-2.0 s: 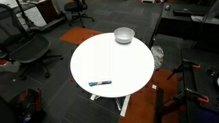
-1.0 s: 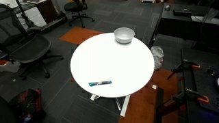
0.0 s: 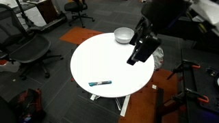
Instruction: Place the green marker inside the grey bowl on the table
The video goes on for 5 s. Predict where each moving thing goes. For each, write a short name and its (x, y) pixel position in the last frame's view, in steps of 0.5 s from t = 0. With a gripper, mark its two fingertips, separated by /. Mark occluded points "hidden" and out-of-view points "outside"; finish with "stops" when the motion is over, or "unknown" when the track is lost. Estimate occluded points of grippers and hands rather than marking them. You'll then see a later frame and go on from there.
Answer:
gripper: (131, 44)/(129, 62) (119, 60)/(120, 79) (110, 64)/(111, 81) (105, 63)/(106, 78) (103, 66)/(104, 81) (102, 69)/(103, 83) (101, 71)/(102, 85) (101, 74)/(103, 87) (101, 79)/(102, 93) (100, 80)/(101, 94) (99, 81)/(99, 90)

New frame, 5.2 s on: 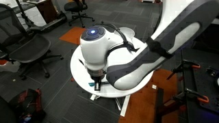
green marker: (100, 83) (100, 73) (100, 60) (108, 36) (119, 22) (125, 18) (127, 19) (130, 19) (125, 26) (124, 30) (123, 37)
gripper: (99, 82)/(99, 88) (99, 80)/(99, 82) (98, 61)/(97, 63) (106, 33)/(104, 35) (118, 18)/(116, 20) (125, 17)/(123, 19) (126, 18)/(124, 19) (130, 18)/(128, 20) (125, 25)/(123, 25) (125, 27)/(123, 28) (127, 26)/(121, 28)

